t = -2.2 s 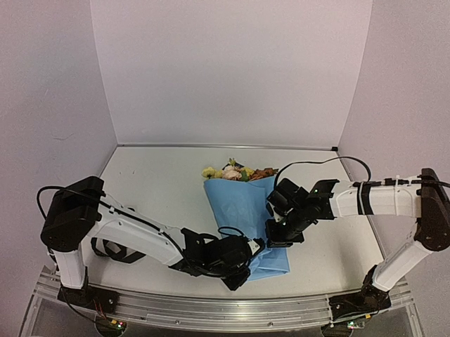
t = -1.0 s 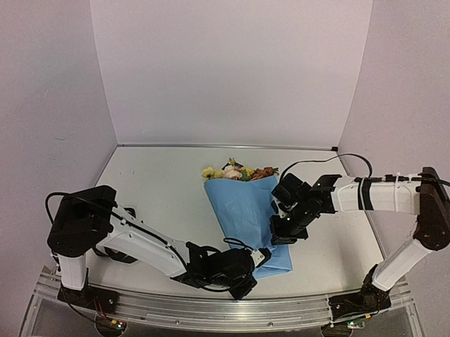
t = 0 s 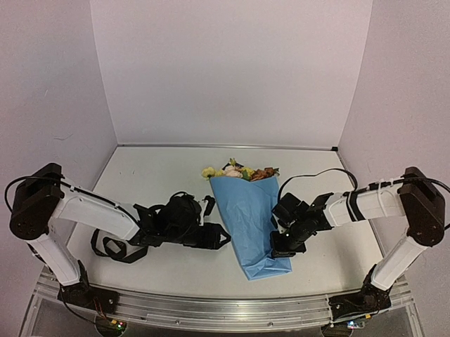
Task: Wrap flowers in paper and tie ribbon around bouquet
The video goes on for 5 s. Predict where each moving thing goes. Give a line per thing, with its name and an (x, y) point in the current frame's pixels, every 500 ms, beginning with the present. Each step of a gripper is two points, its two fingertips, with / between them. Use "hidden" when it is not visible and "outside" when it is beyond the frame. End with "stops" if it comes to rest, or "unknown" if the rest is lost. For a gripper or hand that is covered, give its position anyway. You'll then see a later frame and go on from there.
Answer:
blue wrapping paper: (252, 222) (251, 221) (250, 220) (240, 226) stops
robot's left gripper: (215, 239)/(230, 239) (228, 249)/(238, 248) (234, 246)/(234, 246) (221, 256)/(221, 256) (216, 254)/(221, 254) (211, 249)/(219, 251) (234, 245)/(239, 248) (236, 249)/(240, 251) stops
robot's right gripper: (273, 256)/(273, 256) (271, 255)/(271, 255) (269, 254)/(269, 254) (262, 248)/(262, 248) (260, 248)/(260, 248) (266, 252)/(266, 252) (266, 251)/(269, 250) (261, 258)/(276, 252) (254, 258)/(265, 253) (256, 254)/(269, 248) (250, 250)/(262, 245)

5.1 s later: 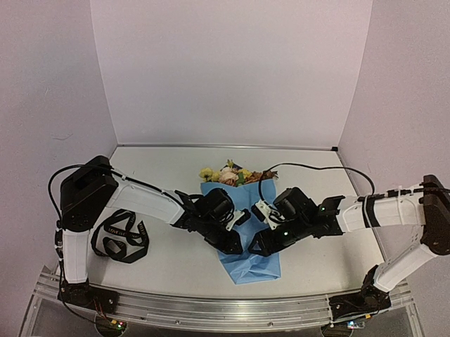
robot's left gripper: (237, 251)/(241, 253) (238, 251)/(242, 253) (239, 251)/(242, 253) (238, 250)/(243, 252) (246, 253)/(250, 256) (245, 267)/(247, 270) (248, 273)/(249, 275) (249, 276)/(250, 277) (255, 279)/(256, 279) (256, 281)/(257, 281) (253, 272)/(256, 275)
robot's right gripper: (249, 250)/(261, 245) (249, 253)/(256, 251) (259, 257)/(261, 257) (270, 253)/(270, 253) (273, 247)/(274, 247) (275, 247)/(275, 247) (275, 247)/(276, 247) (275, 247)/(276, 247) (279, 242)/(279, 242) (288, 247)/(288, 247) (288, 248)/(288, 248)

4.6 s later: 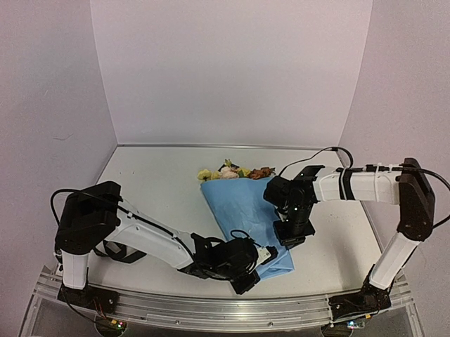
blue wrapping paper: (250, 222) (250, 222) (250, 223) (250, 223) (247, 222) (247, 222) (246, 222) (245, 224) (245, 225) (244, 220) (241, 212)
bunch of artificial flowers: (238, 187) (238, 187) (238, 187) (238, 187) (240, 186) (240, 186) (240, 186) (240, 187) (241, 187) (241, 184) (240, 178)
robot's left gripper: (256, 281)/(257, 282) (256, 261)/(258, 264) (257, 268)/(259, 270) (257, 265)/(260, 268) (247, 249)/(250, 251) (233, 265)/(235, 266) (235, 255)/(238, 256) (226, 245)/(230, 244) (220, 227)/(224, 225) (212, 200)/(215, 197) (198, 183)/(203, 179)
robot's right gripper: (288, 247)/(288, 247) (288, 249)/(288, 249) (282, 255)/(293, 253) (281, 258)/(287, 258) (273, 262)/(273, 262) (271, 264)/(271, 264) (271, 264)/(271, 264) (271, 264)/(271, 264) (271, 264)/(271, 264) (271, 264)/(271, 264) (267, 262)/(268, 262)

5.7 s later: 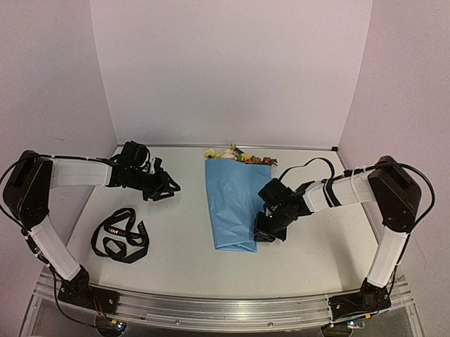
robot's left gripper: (174, 194)/(180, 189) (188, 219)/(195, 215) (182, 215)/(189, 211) (185, 213)/(192, 210) (226, 239)/(230, 239) (227, 245)/(231, 245) (227, 245)/(231, 245) (227, 246)/(231, 245) (223, 252)/(226, 252) (219, 250)/(222, 249) (223, 247)/(225, 247)
robot's right gripper: (256, 239)/(257, 239) (260, 238)/(266, 239) (258, 232)/(269, 234) (257, 228)/(267, 230) (262, 236)/(262, 236) (260, 236)/(263, 237) (238, 235)/(238, 235) (237, 243)/(237, 243) stops

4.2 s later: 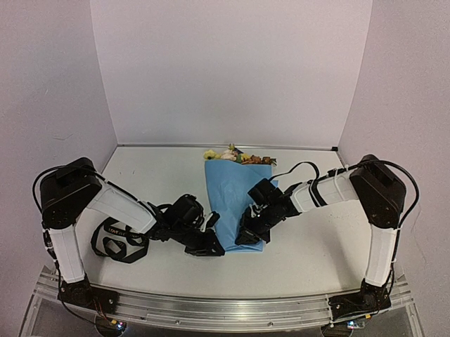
robot's left gripper: (220, 254)/(223, 254) (226, 242)/(228, 242) (223, 247)/(225, 247) (222, 247)/(224, 247) (223, 247)/(223, 247) (223, 246)/(225, 245) (220, 233)/(225, 232) (156, 214)/(167, 207) (114, 226)/(128, 217) (125, 227)/(135, 222) (129, 223)/(129, 223)
robot's right gripper: (237, 243)/(237, 243) (237, 243)/(237, 243) (237, 243)/(237, 243) (240, 242)/(240, 242) (254, 242)/(254, 242) (260, 241)/(260, 241) (264, 228)/(266, 229) (273, 230)/(284, 234) (276, 243)/(289, 243) (279, 245)/(293, 246) (280, 245)/(293, 245)

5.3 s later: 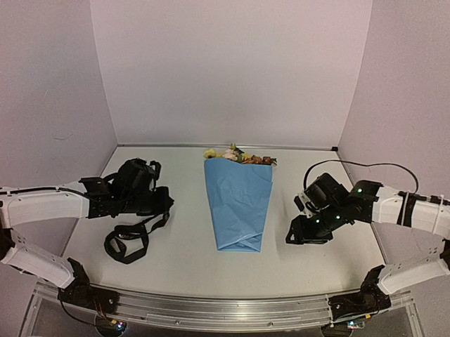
black printed ribbon: (132, 237) (202, 242) (219, 254) (219, 254) (219, 254) (219, 254) (219, 254) (219, 252) (219, 251) (221, 249) (231, 249)
robot's left gripper: (172, 203)/(172, 203) (270, 222)/(270, 222) (244, 217)/(263, 224) (148, 227)/(168, 219) (127, 232)/(144, 218) (127, 233)/(144, 220) (131, 234)/(147, 223) (135, 241)/(148, 235) (135, 230)/(135, 230) (101, 201)/(101, 201) (80, 205)/(81, 205)
robot's right gripper: (287, 240)/(301, 240) (312, 229)/(329, 227) (318, 241)/(337, 237) (259, 253)/(272, 241) (215, 259)/(226, 247) (218, 258)/(225, 250) (221, 257)/(224, 255) (221, 250)/(221, 250) (237, 251)/(237, 251) (330, 223)/(330, 223) (374, 221)/(374, 220)

